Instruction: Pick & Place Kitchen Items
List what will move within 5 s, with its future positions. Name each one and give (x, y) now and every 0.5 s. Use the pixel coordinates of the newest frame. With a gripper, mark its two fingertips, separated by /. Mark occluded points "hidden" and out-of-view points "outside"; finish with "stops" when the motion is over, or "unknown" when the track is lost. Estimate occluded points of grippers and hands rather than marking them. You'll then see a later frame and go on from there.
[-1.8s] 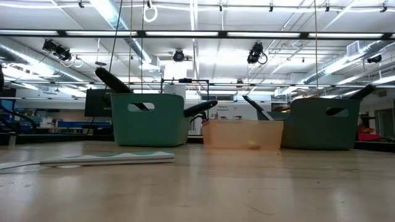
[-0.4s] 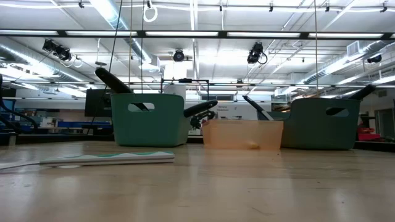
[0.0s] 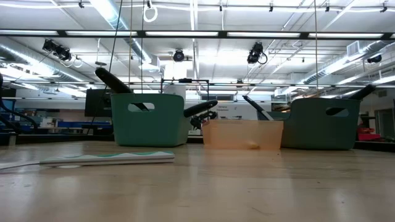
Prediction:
robot's left gripper: outside outside outside outside outside (138, 26)/(138, 26) (129, 29)/(129, 29) outside outside (156, 4)/(155, 3) (144, 25)/(142, 20)

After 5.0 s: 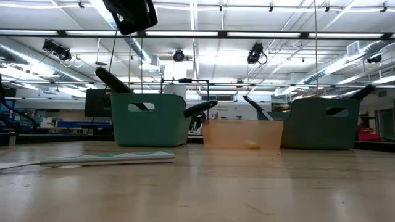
robot's left gripper: (144, 25)/(142, 20) (141, 47)/(138, 22) (138, 56)/(134, 25) (134, 70)/(135, 40) (122, 113)/(123, 99) (115, 125)/(120, 113) (127, 125)/(134, 118) (143, 124)/(154, 117) (155, 122)/(165, 111) (163, 117)/(171, 104) (152, 121)/(160, 111)

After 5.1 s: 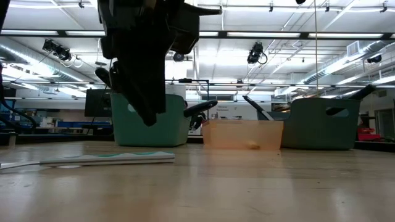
robot's left gripper: (152, 121)/(160, 111) (146, 124)/(158, 113) (141, 147)/(154, 143) (137, 147)/(149, 143) (140, 146)/(151, 144) (143, 146)/(154, 144) (144, 147)/(156, 141) (147, 145)/(155, 136) (150, 142)/(155, 124) (133, 141)/(136, 123) (145, 137)/(147, 131)

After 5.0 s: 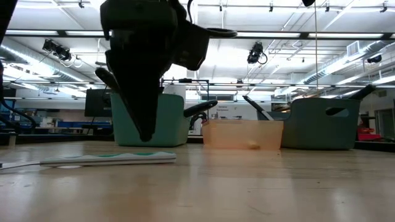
knife with white and teal handle: (78, 160) (78, 160) (78, 160) (78, 160) (78, 160) (78, 160) (80, 160) (85, 159) (89, 160) (91, 151) (94, 123)
robot's left gripper: (145, 137)/(147, 131) (138, 148)/(136, 148) (147, 147)/(147, 153) (141, 158)/(140, 164) (139, 163)/(138, 170) (137, 165)/(137, 170) (140, 166)/(140, 169) (150, 166)/(151, 168) (155, 166)/(156, 167) (158, 157)/(158, 158) (158, 139)/(158, 139)

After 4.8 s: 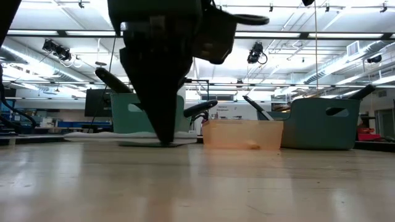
knife with white and teal handle: (94, 137) (93, 102) (91, 67) (85, 42) (78, 12) (76, 4) hidden hidden hidden hidden hidden
robot's left gripper: (165, 139)/(165, 139) (152, 132)/(152, 131) (158, 70)/(157, 67) (157, 44)/(157, 41) (169, 5)/(169, 0) outside outside outside outside outside outside

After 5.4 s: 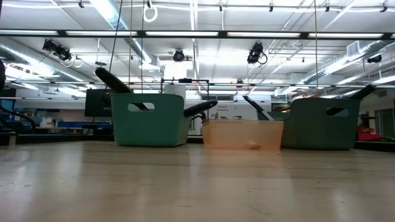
knife with white and teal handle: hidden hidden hidden hidden hidden hidden (217, 2) (228, 5) (237, 11) (238, 12) (241, 7)

